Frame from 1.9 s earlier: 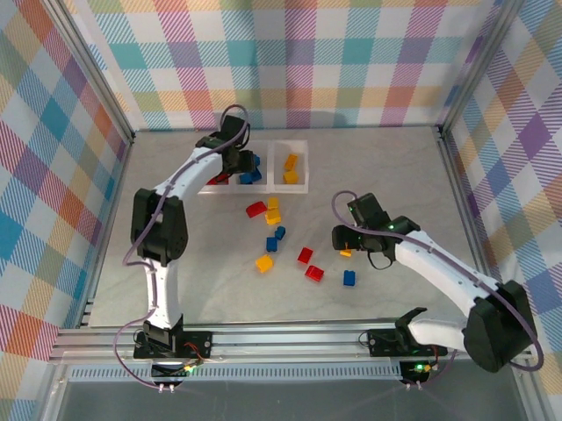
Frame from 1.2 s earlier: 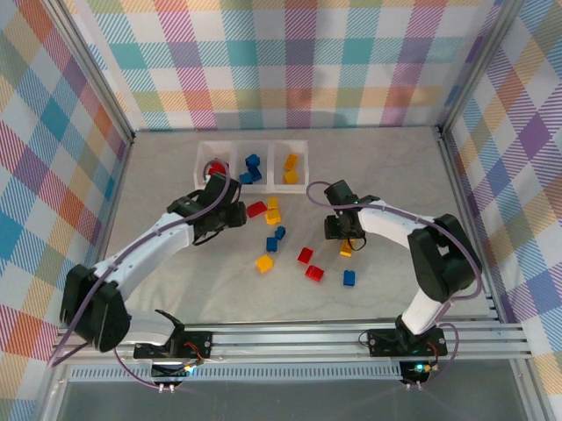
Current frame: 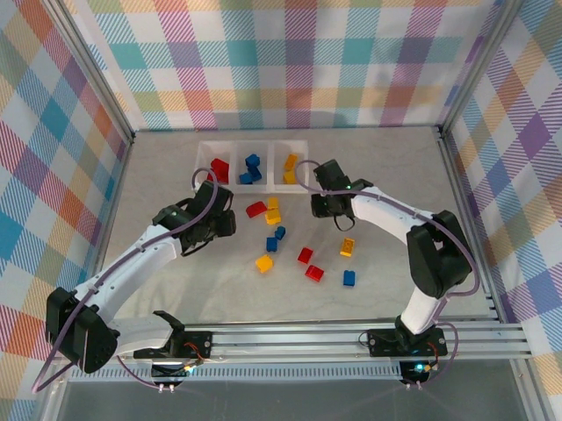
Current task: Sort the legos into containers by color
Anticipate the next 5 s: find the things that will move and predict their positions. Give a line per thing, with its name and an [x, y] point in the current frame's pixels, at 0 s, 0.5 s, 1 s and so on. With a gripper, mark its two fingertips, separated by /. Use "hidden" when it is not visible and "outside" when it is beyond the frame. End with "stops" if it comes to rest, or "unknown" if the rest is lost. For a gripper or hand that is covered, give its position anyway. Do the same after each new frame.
robot's left gripper: [210, 223]/[228, 222] [210, 226]/[228, 224] [204, 227]/[222, 224] [199, 231]/[218, 227] [211, 234]/[233, 231] [269, 242]/[290, 246] [292, 247]/[311, 254] [300, 253]/[317, 260] [301, 253]/[312, 258] [297, 249]/[305, 252] [262, 195]/[270, 197]
robot's right gripper: [317, 208]/[325, 207] [278, 160]/[286, 159] [254, 150]/[261, 148] [244, 151]/[262, 147] [273, 177]/[294, 172] [328, 204]/[354, 204] [366, 202]/[396, 208] [371, 204]/[401, 210] stops

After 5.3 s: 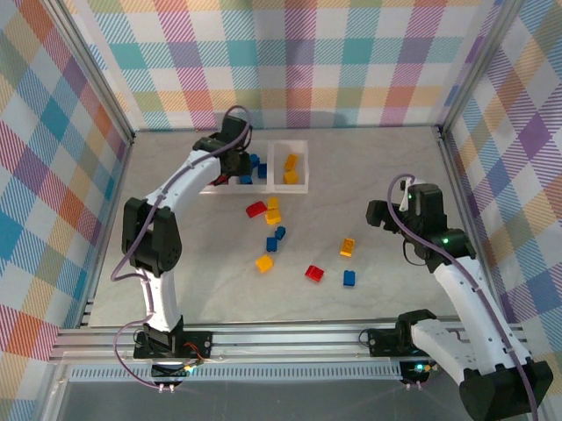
long yellow lego brick: [348, 247] [348, 247] [348, 247] [348, 247] [348, 247] [348, 247] [349, 247] hidden hidden hidden [285, 170]
robot's left gripper: [233, 167]/[240, 168] [214, 154]/[222, 153] [209, 150]/[225, 147] [219, 183]/[235, 179] [244, 207]/[262, 205] [251, 219]/[269, 218] [253, 219]/[270, 218] [251, 220]/[268, 220] [248, 220]/[267, 220] [239, 215]/[258, 215] [233, 217]/[254, 219]
robot's right gripper: [374, 208]/[405, 213] [374, 211]/[405, 216] [373, 212]/[404, 216] [362, 225]/[390, 232] [346, 240]/[369, 244] [340, 244]/[358, 246] [343, 245]/[356, 247] [339, 231]/[347, 232] [312, 180]/[320, 180] [283, 155]/[291, 154] [274, 154]/[290, 153]

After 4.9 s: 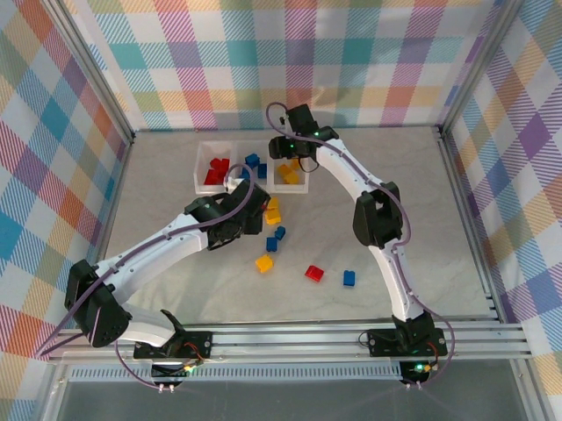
small blue lego brick: [280, 232] hidden hidden [280, 232] [280, 232] [278, 226] hidden [253, 173] stops
robot's left gripper: [233, 217]/[254, 218] [249, 221]/[267, 223] [270, 228]/[284, 232] [276, 227]/[288, 231] [277, 227]/[284, 230] [275, 220]/[280, 222] [257, 166]/[263, 167] [241, 146]/[253, 146] [232, 157]/[245, 158] [232, 198]/[246, 197] [220, 211]/[235, 209]
robot's right gripper: [273, 151]/[289, 150] [296, 190]/[313, 189] [328, 217]/[346, 216] [338, 221]/[358, 221] [340, 221]/[360, 221] [342, 222]/[362, 222] [346, 224]/[365, 224] [350, 228]/[370, 228] [349, 246]/[369, 247] [318, 267]/[339, 260] [308, 279]/[328, 269]

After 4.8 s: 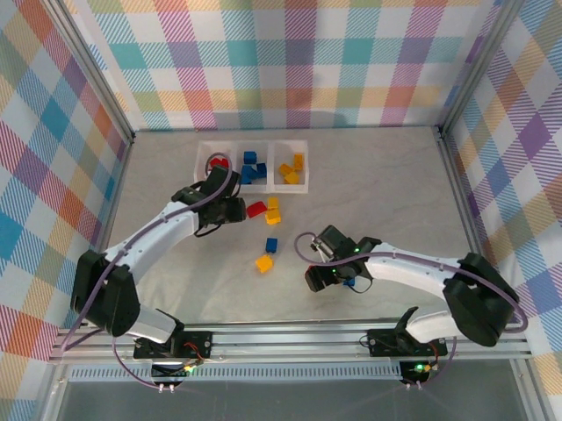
red lego brick: [314, 273] hidden hidden hidden hidden [221, 155] [214, 161] stops
robot's left gripper: [224, 213]/[238, 211] [216, 214]/[231, 212] [211, 215]/[227, 213] [204, 214]/[221, 212] [190, 215]/[209, 212] [187, 219]/[208, 216] [191, 221]/[211, 217] [208, 241]/[227, 238] [243, 255]/[263, 259] [255, 258]/[271, 265] [260, 257]/[272, 264]
robot's right gripper: [313, 281]/[334, 271] [308, 278]/[325, 268] [310, 276]/[320, 270] [291, 243]/[299, 239] [240, 185]/[247, 181] [224, 164]/[232, 161] [211, 153]/[227, 149] [228, 156]/[245, 151] [277, 171]/[296, 167] [310, 197]/[330, 193] [320, 225]/[340, 221]

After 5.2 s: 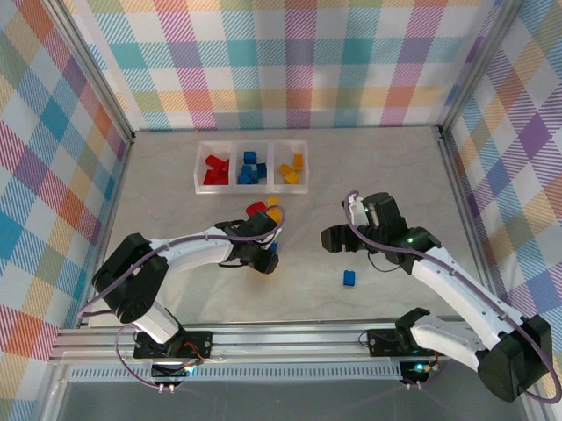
robot's left gripper: [261, 259]/[271, 265] [264, 261]/[271, 265] [277, 218]/[286, 222] [287, 178]/[296, 182] [280, 163]/[290, 167] [267, 170]/[282, 174] [247, 201]/[262, 204] [242, 207]/[258, 209] [238, 209]/[254, 211] [230, 208]/[247, 211] [226, 213]/[244, 216]
robot's right gripper: [322, 237]/[341, 233] [326, 247]/[345, 244] [329, 250]/[347, 246] [327, 235]/[345, 231] [330, 238]/[349, 233] [329, 240]/[348, 235] [341, 271]/[359, 272] [341, 274]/[358, 275] [342, 275]/[353, 275] [337, 266]/[347, 266] [288, 206]/[298, 205]

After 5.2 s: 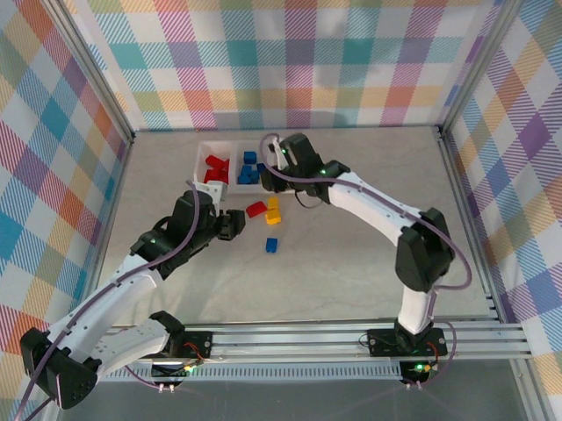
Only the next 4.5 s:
robot's left gripper: [224, 212]/[241, 214] [221, 214]/[238, 216] [221, 216]/[239, 218] [225, 217]/[243, 219] [239, 227]/[258, 229] [261, 235]/[279, 239] [261, 243]/[276, 246] [263, 245]/[273, 247] [256, 210]/[265, 212] [240, 171]/[250, 172]
robot's right gripper: [265, 179]/[274, 177] [250, 158]/[259, 156] [242, 153]/[257, 149] [265, 169]/[281, 162] [297, 217]/[312, 208] [308, 231]/[323, 224] [309, 238]/[325, 231] stops

